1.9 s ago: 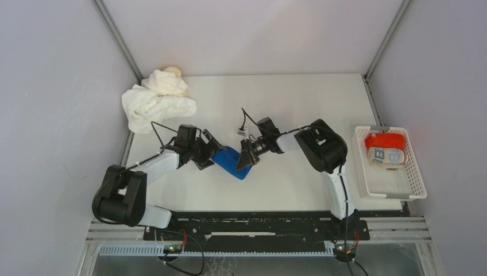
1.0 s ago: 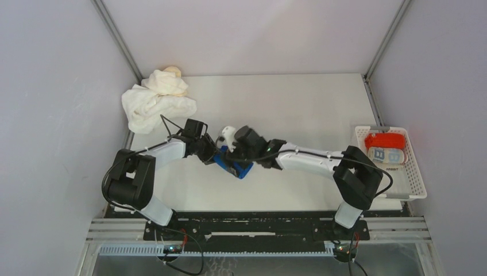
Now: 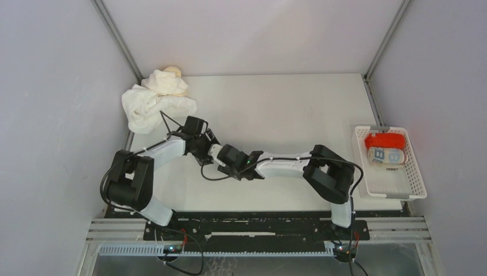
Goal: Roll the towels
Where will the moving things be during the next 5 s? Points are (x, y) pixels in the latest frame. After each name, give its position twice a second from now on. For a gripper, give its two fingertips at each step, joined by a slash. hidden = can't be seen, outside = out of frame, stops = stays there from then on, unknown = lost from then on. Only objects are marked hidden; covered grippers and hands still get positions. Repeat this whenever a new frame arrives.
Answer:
blue towel: hidden (230, 158) (228, 161) (229, 162) (229, 161) (230, 162) (230, 160) (230, 159) (233, 159) (250, 163) (304, 166)
robot's left gripper: (213, 161)/(225, 152) (203, 158)/(214, 144) (209, 160)/(219, 144) (215, 162)/(224, 148) (217, 159)/(223, 150) (218, 158)/(223, 152) (219, 158)/(224, 153) (220, 158)/(225, 153) (219, 160)/(226, 151) (185, 135)/(197, 122) (163, 128)/(180, 118)
robot's right gripper: (237, 170)/(241, 161) (234, 167)/(239, 161) (231, 170)/(236, 164) (231, 169)/(236, 165) (230, 169)/(236, 165) (227, 172)/(237, 158) (230, 176)/(238, 158) (227, 169)/(235, 154) (232, 167)/(236, 159) (251, 166)/(256, 160) (292, 142)/(300, 140)

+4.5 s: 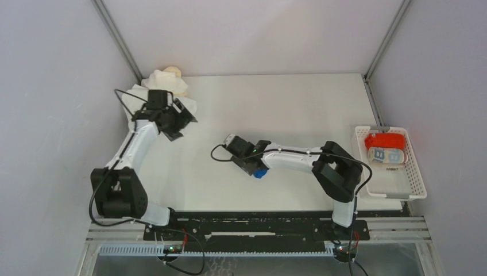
blue towel: (250, 163) (305, 166) (359, 169) (392, 173) (400, 177) (398, 180) (390, 177) (390, 175) stops
robot's left gripper: (184, 134)/(197, 122) (163, 128)/(180, 118) (174, 135)/(190, 126) stops
robot's right gripper: (251, 166)/(256, 160) (293, 142)/(301, 140) (381, 151)/(390, 156) (388, 172)/(394, 178) (391, 180)/(396, 186) (386, 183)/(391, 189) (380, 176)/(385, 181) (381, 173)/(385, 179) (379, 167)/(385, 176) (379, 165)/(387, 177) (382, 168)/(387, 177)

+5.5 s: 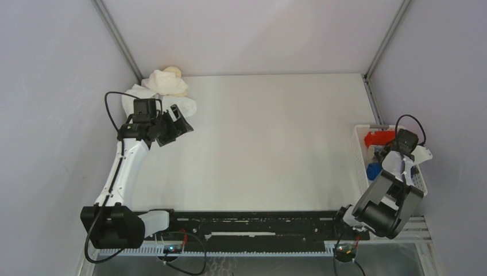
cream towel with thin stripe: (165, 83) (165, 83) (165, 83) (165, 83) (166, 84) (157, 72) (167, 90) (186, 118) (189, 122) (187, 119) (164, 99)
yellow towel: (174, 80) (174, 80) (174, 80) (174, 80) (174, 80) (164, 77) (169, 91) (181, 112) stops
robot's left gripper: (175, 138)/(192, 129) (174, 137)/(191, 128) (150, 138)/(165, 124) (142, 117)/(152, 101) (155, 87)/(162, 73) (161, 74)/(161, 74) (138, 26)/(138, 25) (143, 84)/(150, 75) (197, 115)/(211, 112) (209, 131)/(221, 129) (180, 111)/(180, 111)
robot's right gripper: (383, 162)/(391, 178) (376, 140)/(391, 161) (332, 119)/(352, 128) (307, 128)/(328, 127) (305, 127)/(325, 125) (305, 126)/(326, 124) (306, 129)/(327, 126) (303, 134)/(324, 130) stops

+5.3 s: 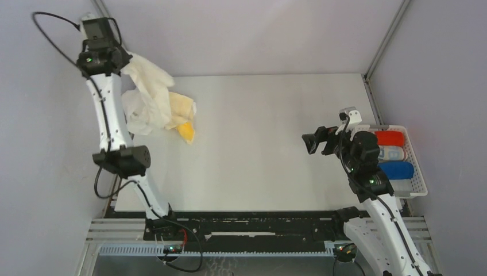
cream towel with thin stripe: (151, 88) (148, 106) (231, 126) (268, 154) (271, 159) (270, 159) (269, 159) (269, 159) (269, 157) (266, 159) (263, 162)
robot's left gripper: (123, 61)/(123, 61) (110, 44)/(110, 44) (217, 72)/(217, 72) (213, 99)/(221, 100) (214, 144)/(228, 144) (271, 157)/(283, 165) (274, 160)/(283, 167) (273, 165)/(279, 170) (271, 154)/(272, 154) (255, 154)/(256, 154) (242, 158)/(248, 160)
robot's right gripper: (303, 135)/(323, 131) (305, 136)/(326, 131) (306, 138)/(327, 132) (305, 139)/(326, 133) (294, 148)/(313, 145) (309, 152)/(328, 158) (308, 155)/(326, 161) (308, 155)/(325, 161) (307, 155)/(324, 161) (297, 160)/(314, 164) (283, 168)/(299, 168)

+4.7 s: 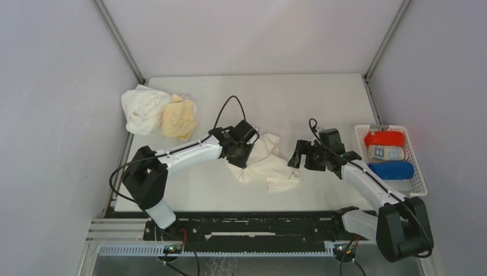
cream towel with thin stripe: (264, 162) (263, 162) (263, 162) (246, 157) (240, 160) (237, 161) (229, 150) (216, 111) (225, 143) stops
robot's left gripper: (241, 165)/(244, 166) (244, 155)/(251, 157) (245, 157)/(245, 157) (213, 112)/(213, 112) (195, 122)/(195, 122) (191, 126)/(191, 126) (180, 118)/(180, 118) (164, 107)/(164, 107) (184, 155)/(184, 155) (183, 156)/(183, 156) (178, 157)/(178, 157)
robot's right gripper: (289, 164)/(305, 166) (282, 168)/(299, 168) (282, 167)/(299, 167) (281, 165)/(297, 164) (272, 158)/(286, 156) (253, 155)/(263, 151) (259, 136)/(260, 135) (274, 101)/(277, 99) (280, 160)/(293, 154) (253, 139)/(264, 135) (240, 133)/(247, 130)

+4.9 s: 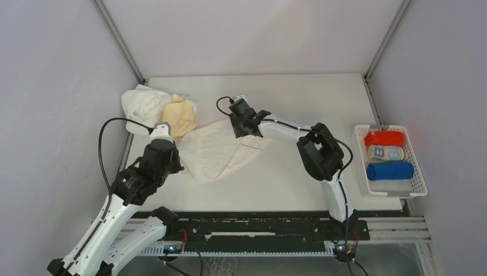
cream towel with thin stripe: (224, 146) (224, 146) (230, 146) (233, 143) (242, 132) (261, 151) (267, 169) (267, 157) (266, 149) stops
robot's left gripper: (178, 157)/(178, 157) (178, 157)/(178, 157) (176, 156)/(176, 156) (178, 154)/(178, 154) (165, 129)/(165, 129) (171, 138)/(171, 138) (203, 140)/(203, 140) (208, 128)/(208, 128) (192, 120)/(204, 119) (197, 131)/(212, 129) (205, 170)/(218, 168)
robot's right gripper: (239, 132)/(246, 129) (243, 137)/(249, 135) (258, 131)/(259, 131) (276, 131)/(276, 131) (314, 93)/(314, 93) (358, 118)/(358, 118) (333, 135)/(333, 135) (325, 123)/(325, 123) (326, 112)/(333, 115) (323, 127)/(332, 131) (317, 159)/(327, 165)

